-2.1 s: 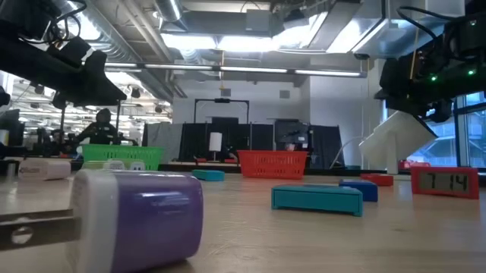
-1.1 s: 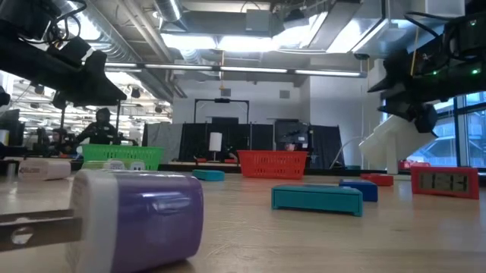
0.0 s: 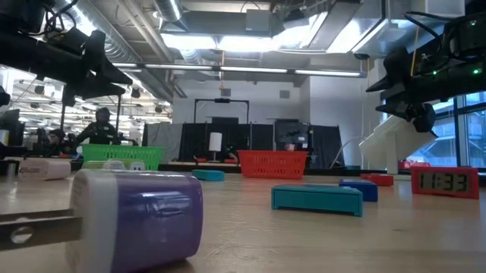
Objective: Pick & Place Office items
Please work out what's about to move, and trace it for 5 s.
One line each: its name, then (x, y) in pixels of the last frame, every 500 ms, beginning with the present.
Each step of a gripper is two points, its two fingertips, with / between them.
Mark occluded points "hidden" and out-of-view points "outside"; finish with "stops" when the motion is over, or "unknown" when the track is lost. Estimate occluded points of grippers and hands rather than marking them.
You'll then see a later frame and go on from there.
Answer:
pink USB charger: (44, 169) (44, 169) (44, 169) (44, 169) (44, 169) (44, 169) (44, 169) (88, 145) (133, 120) (175, 99) (217, 79)
robot's left gripper: (127, 92)/(134, 84) (139, 65)/(140, 53) (151, 47)/(150, 32) (185, 64)/(188, 47) (193, 83)/(197, 62) (79, 134)/(98, 132) (24, 156)/(62, 162) (26, 180)/(67, 181) (85, 157)/(109, 155) (209, 56)/(221, 48) (242, 40)/(252, 33)
robot's right gripper: (366, 91)/(375, 109) (366, 91)/(375, 108) (366, 92)/(375, 109) (366, 91)/(375, 109) (366, 91)/(375, 109) (366, 91)/(375, 109) (366, 91)/(375, 109) (366, 91)/(375, 109) (367, 92)/(377, 109) (369, 87)/(375, 107) (368, 82)/(373, 102)

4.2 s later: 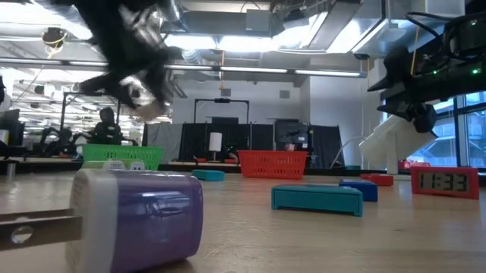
pink USB charger: (150, 111) (192, 91) (234, 71) (270, 60) (281, 79) (285, 85) (288, 86) (289, 86) (292, 91) (295, 116) (292, 147)
robot's left gripper: (151, 117)/(169, 111) (222, 37)/(233, 31) (254, 45)/(264, 38) (273, 64)/(284, 62) (278, 85)/(289, 86) (280, 89)/(291, 91) (285, 89)/(295, 90) (284, 87)/(294, 90) (283, 87)/(295, 88) (262, 100)/(278, 99) (232, 65)/(249, 61)
robot's right gripper: (367, 91)/(377, 108) (369, 87)/(375, 108) (366, 81)/(371, 102) (344, 53)/(353, 67) (310, 64)/(323, 80) (283, 67)/(295, 90) (275, 77)/(286, 99) (278, 84)/(283, 93) (282, 89)/(286, 97) (288, 111)/(294, 118) (280, 147)/(287, 153)

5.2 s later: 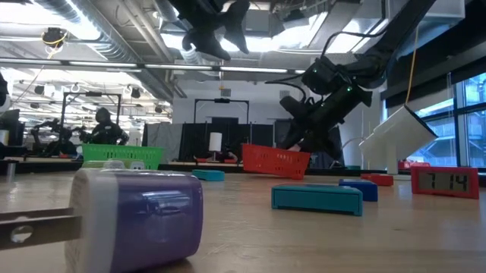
teal digital clock: (208, 175) (208, 175) (208, 175) (208, 175) (211, 175) (222, 175) (215, 176) (214, 176) (211, 176) (243, 86) (259, 32)
robot's left gripper: (230, 59)/(247, 53) (229, 59)/(247, 52) (224, 74)/(239, 67) (220, 113)/(206, 118) (227, 165)/(209, 176) (234, 164)/(226, 175) (225, 155)/(218, 158) (222, 178)/(213, 181) (219, 179)/(214, 181) (253, 102)/(254, 98) (259, 18)/(264, 14)
robot's right gripper: (281, 152)/(287, 158) (273, 143)/(284, 154) (276, 107)/(287, 123) (290, 65)/(298, 83) (294, 73)/(303, 91) stops

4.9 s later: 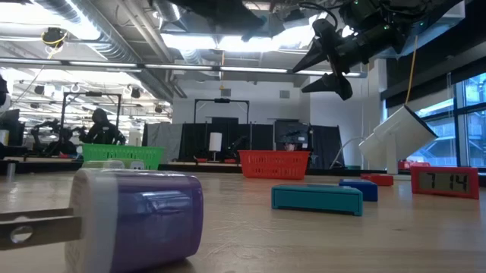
teal digital clock: (270, 23) (216, 71) (134, 141) (132, 143) hidden hidden hidden hidden hidden hidden hidden
small red box-shaped clock: (377, 180) (377, 180) (377, 180) (377, 180) (377, 180) (377, 180) (377, 180) (375, 177) (371, 175) (331, 134) (276, 67)
robot's left gripper: (257, 28)/(262, 25) (220, 78)/(229, 75) (141, 143)/(150, 145) (141, 145)/(151, 146) (130, 146)/(141, 147) (150, 120)/(159, 121) (170, 94)/(180, 95) (171, 92)/(180, 94) (171, 92)/(179, 94) (171, 92)/(179, 93) (209, 75)/(213, 69)
robot's right gripper: (293, 72)/(302, 91) (293, 72)/(302, 91) (294, 76)/(305, 93) (294, 77)/(306, 94) (297, 83)/(310, 100) (327, 117)/(349, 130) (345, 150)/(373, 156) (356, 184)/(385, 183) (360, 184)/(375, 184) (328, 145)/(334, 147) (257, 61)/(260, 65)

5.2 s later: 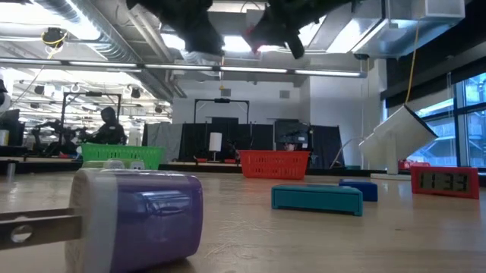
small red box-shaped clock: (255, 40) (248, 25) (246, 17) (246, 16) (238, 26) (154, 109) (116, 145) hidden hidden hidden hidden
robot's left gripper: (224, 54)/(226, 46) (243, 17)/(244, 3) (246, 7)/outside (245, 5)/(245, 0) (240, 22)/(241, 18) (158, 111)/(159, 110) (118, 147)/(120, 147) (118, 150)/(122, 150) (151, 117)/(158, 116) (168, 105)/(174, 102) (170, 104)/(177, 101)
robot's right gripper: (247, 41)/(250, 45) (240, 23)/(241, 27) (237, 15)/(239, 19) (237, 15)/(240, 24) (264, 22)/(270, 41) (271, 27)/(276, 45) (267, 25)/(274, 43) (271, 30)/(279, 48) (334, 69)/(345, 80) (389, 128)/(395, 139) (403, 170)/(412, 178)

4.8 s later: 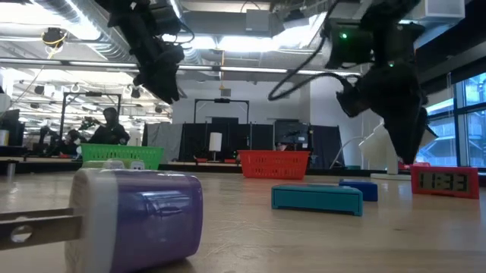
red digital clock: (445, 182) (445, 182) (398, 157) (350, 131) (285, 69) (250, 22) (246, 10) (244, 2) (244, 2) (238, 12) (182, 91)
robot's left gripper: (170, 104)/(177, 101) (171, 104)/(177, 100) (171, 104)/(177, 100) (171, 104)/(177, 100) (203, 83)/(207, 76) (240, 32)/(241, 17) (253, 11)/outside (254, 6)/outside (254, 1)/outside (252, 11)/(251, 6) (181, 107)/(183, 104)
robot's right gripper: (402, 157)/(409, 165) (407, 181)/(417, 186) (415, 184)/(417, 185) (360, 148)/(363, 151) (259, 55)/(262, 59) (247, 12)/(248, 16) outside outside outside outside/(256, 7) (299, 16)/(301, 41)

